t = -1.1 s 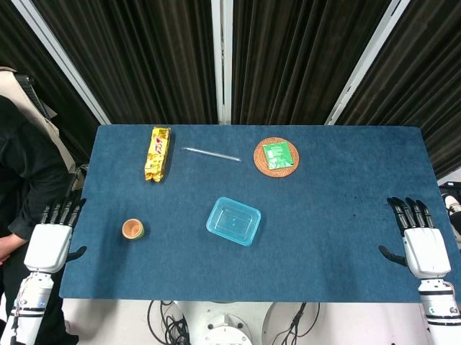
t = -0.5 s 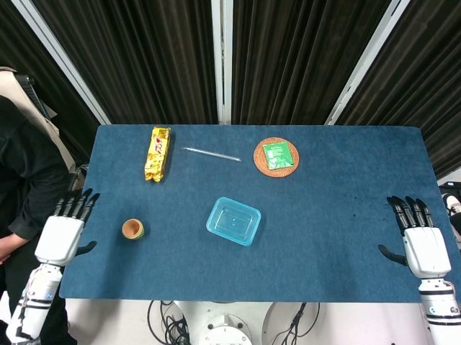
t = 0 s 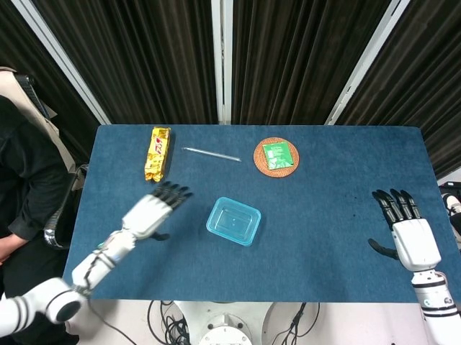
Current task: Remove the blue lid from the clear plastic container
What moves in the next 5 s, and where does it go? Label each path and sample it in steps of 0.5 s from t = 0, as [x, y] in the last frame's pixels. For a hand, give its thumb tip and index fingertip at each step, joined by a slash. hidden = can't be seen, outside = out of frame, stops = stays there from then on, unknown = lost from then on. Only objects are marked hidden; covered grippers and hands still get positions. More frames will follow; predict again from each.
blue plastic lid: [233, 221] [233, 221] [234, 221] [235, 219] [235, 218] [236, 218] [236, 218] [236, 217] [237, 216] [238, 214] [240, 211]
left robot hand: [169, 236]/[193, 194] [215, 241]/[247, 203] [225, 240]/[254, 203] [228, 237]/[251, 202] [230, 237]/[250, 201] [232, 237]/[250, 201] [232, 237]/[250, 201] [232, 236]/[250, 200] [231, 235]/[251, 199] [230, 236]/[253, 199] [227, 234]/[250, 193]
right robot hand: [369, 240]/[372, 193] [356, 238]/[354, 191] [327, 239]/[316, 196] [290, 240]/[273, 201] [268, 241]/[251, 205] [255, 241]/[238, 208] [254, 240]/[238, 207] [253, 238]/[237, 204] [252, 236]/[239, 203] [254, 232]/[245, 209] [258, 227]/[252, 220]

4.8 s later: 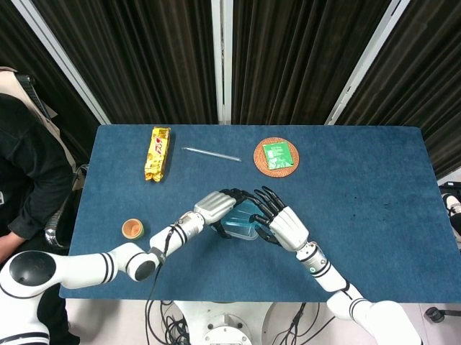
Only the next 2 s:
blue plastic lid: [240, 212] [241, 210] [265, 200] [293, 197] [295, 207]
left robot hand: [230, 237]/[254, 198] [224, 229]/[243, 185] [196, 219]/[212, 174] [153, 213]/[157, 165] [133, 218]/[130, 170]
right robot hand: [256, 228]/[250, 221] [261, 226]/[256, 219] [283, 216]/[279, 209] [311, 211]/[309, 198] [316, 224]/[313, 185]

